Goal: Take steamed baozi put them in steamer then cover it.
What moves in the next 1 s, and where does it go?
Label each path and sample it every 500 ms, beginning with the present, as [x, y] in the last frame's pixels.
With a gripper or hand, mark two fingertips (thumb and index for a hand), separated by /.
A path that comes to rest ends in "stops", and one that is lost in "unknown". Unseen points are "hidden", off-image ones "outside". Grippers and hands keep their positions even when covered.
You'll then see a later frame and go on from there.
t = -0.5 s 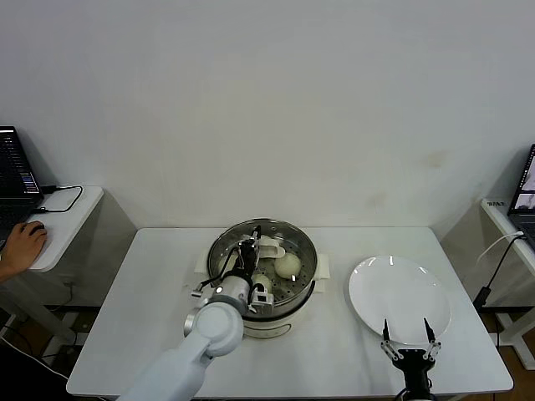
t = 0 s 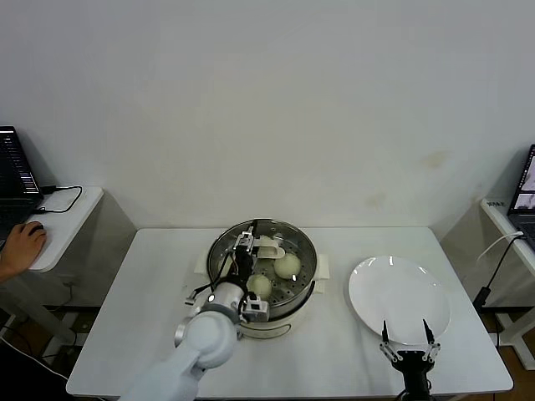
human hand: [7, 244]/[23, 223] [0, 235]/[8, 221] [0, 236]/[7, 223]
robot's left gripper: [258, 223]/[260, 238] [241, 232]/[254, 259] [177, 271]/[217, 287]
robot's right gripper: [427, 324]/[390, 324] [425, 324]/[387, 325] [416, 324]/[379, 327]

